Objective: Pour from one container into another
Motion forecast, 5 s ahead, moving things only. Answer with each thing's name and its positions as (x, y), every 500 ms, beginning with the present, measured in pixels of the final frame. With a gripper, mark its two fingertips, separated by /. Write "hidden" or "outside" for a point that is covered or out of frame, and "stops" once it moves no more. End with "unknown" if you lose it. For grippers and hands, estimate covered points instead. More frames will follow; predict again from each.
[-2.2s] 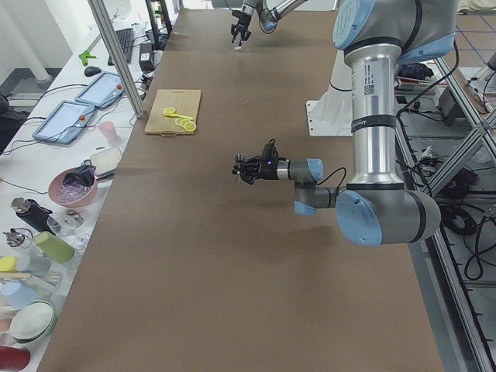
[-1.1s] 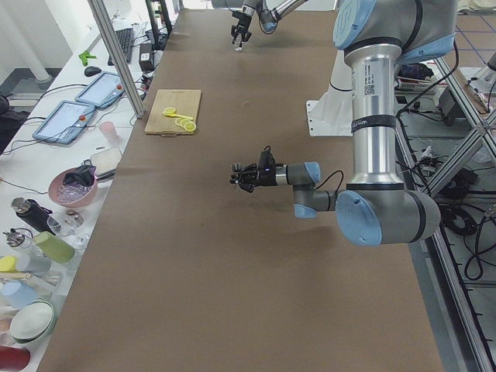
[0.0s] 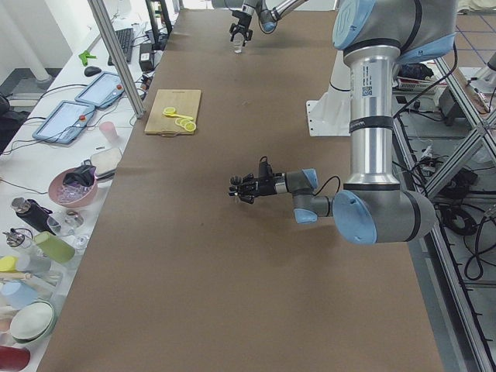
robot's left gripper: (229, 194)/(229, 190) (229, 194)/(229, 190) (229, 193)/(229, 189) (229, 193)/(229, 189) (229, 193)/(229, 190) (229, 194)/(229, 190) (229, 194)/(230, 189) (231, 200)/(233, 184) (232, 198)/(233, 182) (233, 195)/(235, 178) (234, 187)/(237, 170)
robot's right gripper: (243, 47)/(232, 43) (247, 42)/(236, 39) (250, 34)/(240, 29) (250, 27)/(244, 23) (247, 18)/(245, 13) (250, 14)/(251, 8) (261, 16)/(261, 10) (263, 14)/(263, 8) (261, 12)/(261, 6) (258, 10)/(258, 4) (254, 9)/(254, 2)

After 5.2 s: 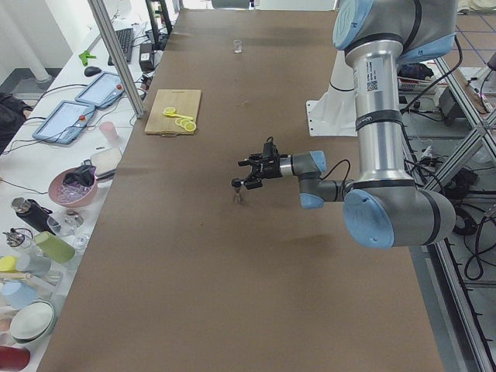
robot's left gripper: (235, 181)/(238, 164) (230, 164)/(237, 148) (224, 149)/(234, 134) (212, 145)/(224, 131) (207, 150)/(220, 136) (203, 166)/(213, 150) (195, 186)/(207, 170) (186, 204)/(198, 186) (197, 226)/(206, 203) (218, 252)/(224, 226) (229, 265)/(236, 238)

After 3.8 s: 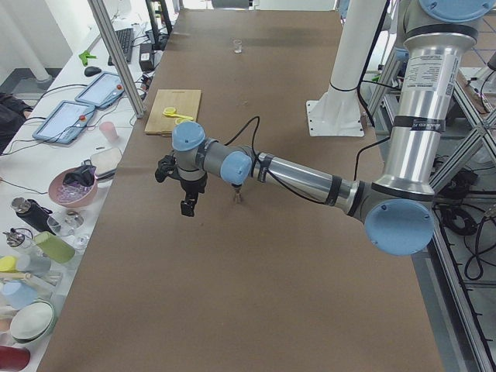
robot's left gripper: (192, 215)/(202, 194) (212, 246)/(219, 220) (227, 262)/(233, 235) (233, 271)/(239, 242) (235, 276)/(241, 247) stops

